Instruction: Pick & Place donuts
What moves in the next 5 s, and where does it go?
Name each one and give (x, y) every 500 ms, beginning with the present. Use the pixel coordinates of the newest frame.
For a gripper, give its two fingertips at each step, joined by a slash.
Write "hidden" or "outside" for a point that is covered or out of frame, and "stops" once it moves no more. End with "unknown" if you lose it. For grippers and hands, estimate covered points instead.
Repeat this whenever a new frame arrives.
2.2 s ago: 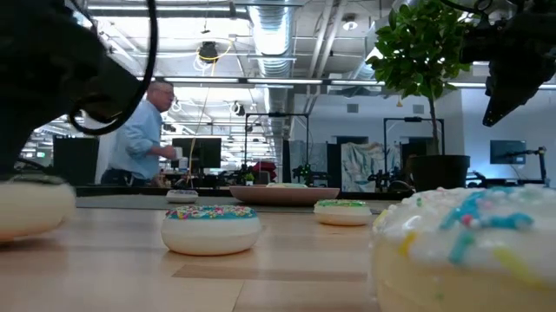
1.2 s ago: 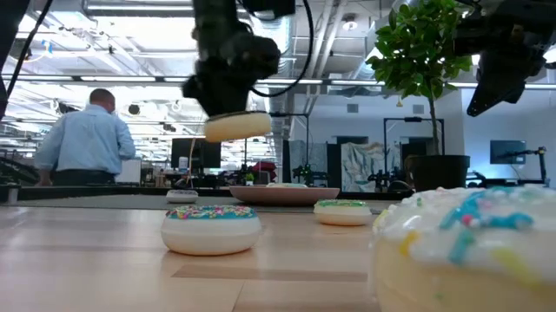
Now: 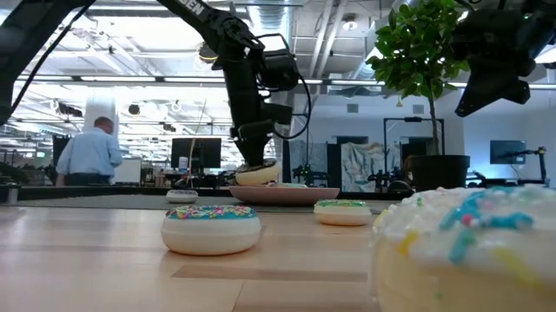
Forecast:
green-frosted donut: (342, 212) (342, 212) (342, 212) (342, 212) (342, 212) (342, 212) (342, 212) (342, 212) (345, 210) (355, 201) (360, 194)
robot's left gripper: (257, 173)/(259, 175) (257, 179)/(259, 182) (254, 178)/(258, 182) (242, 156)/(249, 157) (246, 98)/(254, 94) (236, 90)/(236, 90) (173, 68)/(173, 68) (116, 95)/(116, 95) (104, 102)/(104, 102) stops
robot's right gripper: (459, 116)/(459, 116) (459, 116)/(459, 116) (459, 116)/(459, 116) (459, 116)/(459, 116) (459, 116)/(459, 116) (425, 79)/(425, 79) (386, 109)/(386, 109) (343, 144)/(357, 149) (348, 192)/(372, 191) (346, 208)/(365, 206) (358, 199)/(370, 198)

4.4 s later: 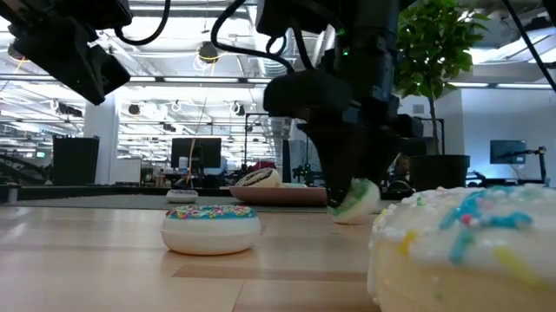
green-frosted donut: (354, 201) (359, 202) (382, 150) (473, 85) (554, 139) hidden hidden hidden hidden hidden hidden
robot's left gripper: (101, 101)/(101, 101) (102, 100)/(102, 100) (101, 101)/(101, 101) (101, 96)/(101, 96) (105, 93)/(105, 93) stops
robot's right gripper: (345, 208)/(366, 206) (352, 205)/(367, 204) (368, 145)/(374, 147) (514, 63)/(514, 65) outside outside outside outside (472, 96)/(502, 119) (455, 103)/(484, 123) (455, 103)/(485, 123)

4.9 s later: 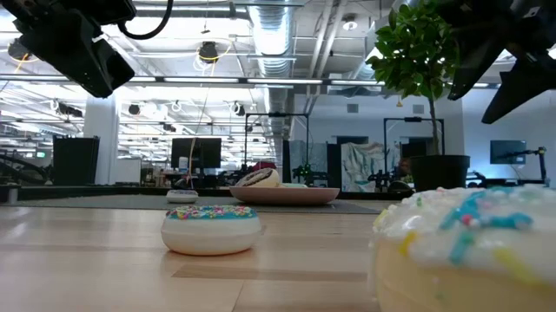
light blue frosted donut: hidden hidden hidden hidden hidden hidden hidden (366, 133) (329, 150) (307, 173) (309, 181)
robot's left gripper: (109, 93)/(109, 93) (109, 93)/(109, 93) (109, 93)/(109, 93) (109, 93)/(109, 93) (110, 92)/(110, 92) (113, 93)/(113, 93) (114, 93)/(114, 93) (114, 93)/(114, 93) (128, 96)/(128, 96) (135, 99)/(135, 99) (138, 99)/(138, 99)
robot's right gripper: (456, 103)/(485, 123) (455, 103)/(485, 123) (441, 99)/(471, 120) (454, 135)/(487, 141) (489, 184)/(526, 185) (494, 207)/(532, 208) (495, 213)/(517, 215) (429, 179)/(445, 185) (312, 143)/(323, 149) (312, 187)/(323, 189) (310, 181)/(332, 184)

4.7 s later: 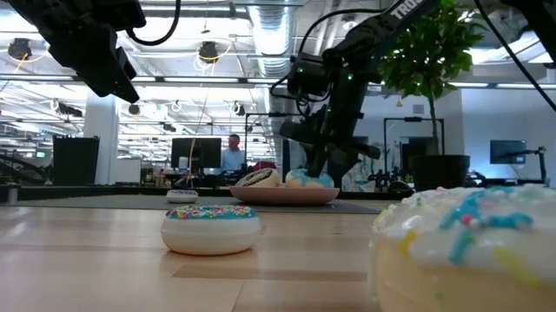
robot's left gripper: (138, 99)/(138, 99) (138, 99)/(138, 99) (136, 99)/(136, 99) (133, 102)/(131, 96) (134, 105)/(134, 79) (120, 104)/(135, 93) outside outside outside outside outside
robot's right gripper: (311, 187)/(327, 189) (312, 168)/(335, 172) (355, 122)/(372, 127) (413, 99)/(414, 100) (443, 92)/(443, 92) (484, 138)/(484, 138) (519, 127)/(519, 127) (518, 129)/(518, 129) (516, 129)/(516, 129) stops

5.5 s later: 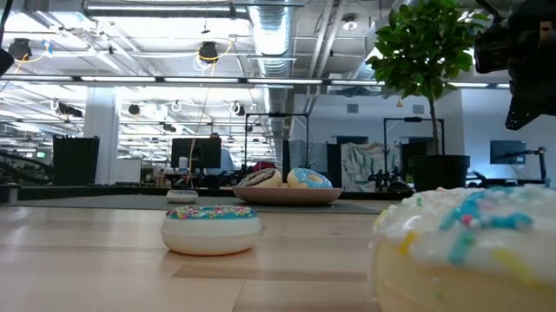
pale pink frosted donut: hidden hidden hidden hidden hidden hidden hidden hidden (337, 22) (481, 82) (530, 159)
robot's left gripper: outside outside outside outside outside outside outside (18, 202)/(60, 173) (336, 43)/outside (443, 90)/(491, 62) (525, 174)/outside
robot's right gripper: (513, 129)/(513, 129) (509, 129)/(509, 129) (508, 129)/(508, 129) (508, 129)/(508, 129) (507, 129)/(507, 129) (507, 129)/(507, 129) (507, 129)/(507, 129) (507, 129)/(507, 129) (508, 129)/(508, 129) (513, 132)/(513, 132) (523, 140)/(523, 140)

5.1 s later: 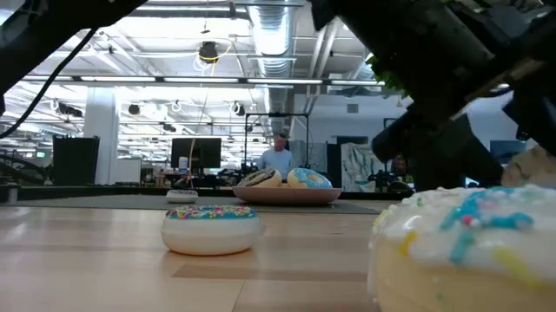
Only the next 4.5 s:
robot's left gripper: (522, 184)/outside outside outside (552, 175)/outside (509, 55)/outside (450, 63)/(451, 62) (380, 58)/(380, 58) (222, 77)/(222, 77) (165, 89)/(165, 89) (163, 130)/(163, 126)
robot's right gripper: (523, 139)/(523, 139) (523, 139)/(523, 139) (522, 139)/(522, 139) (522, 139)/(522, 139) (518, 136)/(518, 136) (515, 134)/(515, 134) (508, 128)/(508, 128) (460, 101)/(460, 101) (397, 115)/(397, 115) (402, 120)/(402, 120)

